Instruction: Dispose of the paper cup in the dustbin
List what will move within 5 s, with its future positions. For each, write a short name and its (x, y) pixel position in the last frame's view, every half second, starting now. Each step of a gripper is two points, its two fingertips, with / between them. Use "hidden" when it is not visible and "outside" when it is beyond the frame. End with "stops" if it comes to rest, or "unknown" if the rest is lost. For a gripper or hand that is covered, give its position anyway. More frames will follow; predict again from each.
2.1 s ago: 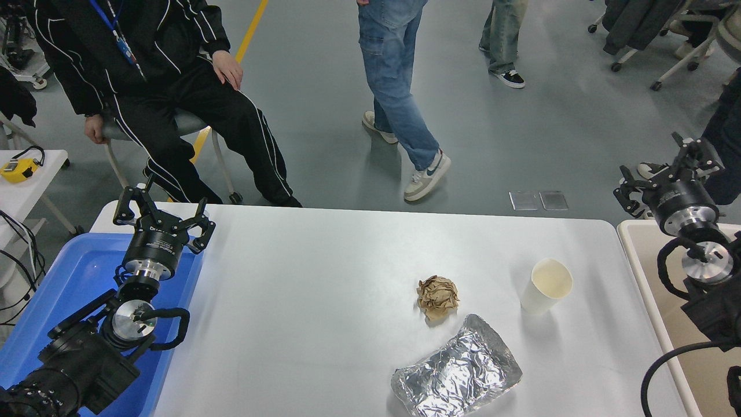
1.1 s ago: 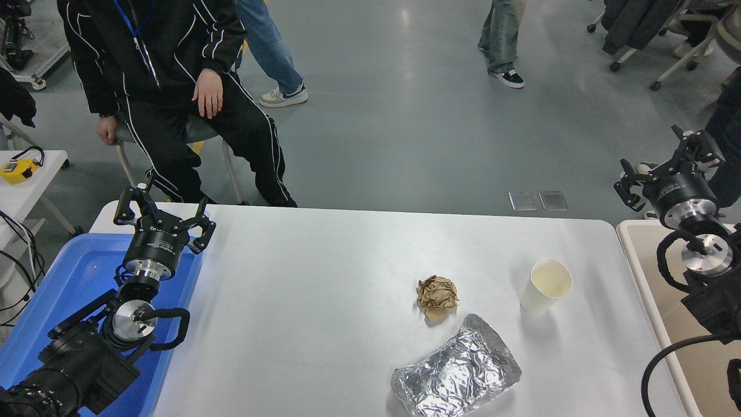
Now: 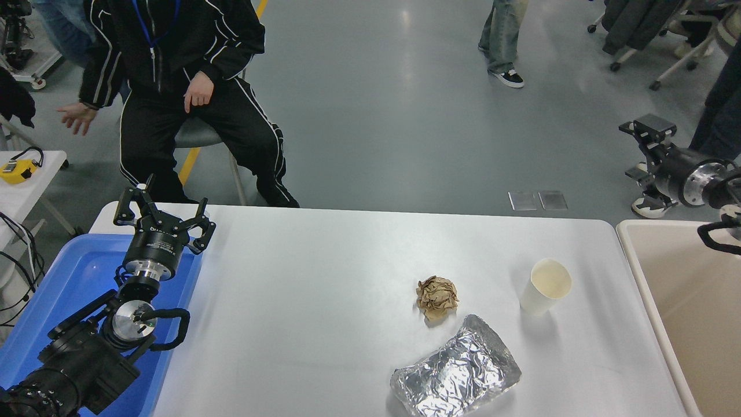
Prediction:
white paper cup: (545, 287) (545, 287) (545, 287) (545, 287) (545, 287) (545, 287) (545, 287) (545, 287) (549, 286) (554, 279) (579, 243)
right gripper: (629, 173)/(622, 126) (577, 137)/(574, 132) (535, 174)/(530, 170) (537, 217)/(534, 212) (559, 253)/(555, 247) (559, 273)/(555, 268) (550, 281)/(545, 276) (547, 284)/(542, 279) (558, 286)/(554, 281) (563, 279)/(560, 273) (590, 245)/(586, 239)

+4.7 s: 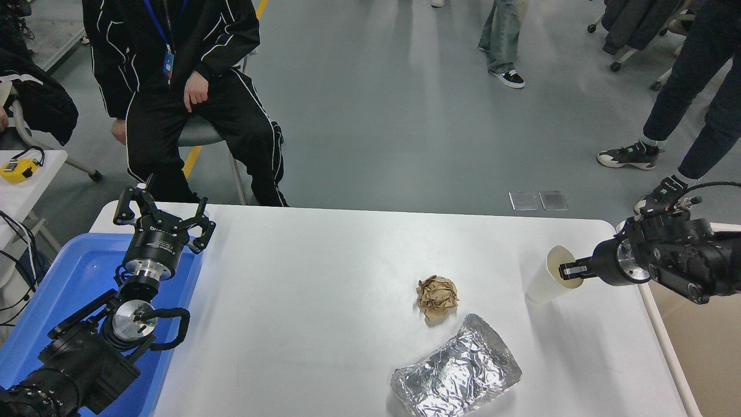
white paper cup: (555, 275) (596, 221) (674, 200) hidden hidden (734, 315) (726, 321) hidden hidden hidden hidden
right gripper: (564, 275)/(560, 269) (608, 225)/(604, 219) (686, 207)/(683, 201) outside outside (733, 315)/(729, 308) (725, 320)/(722, 313) (725, 304)/(720, 297) outside outside (637, 109)/(677, 57)

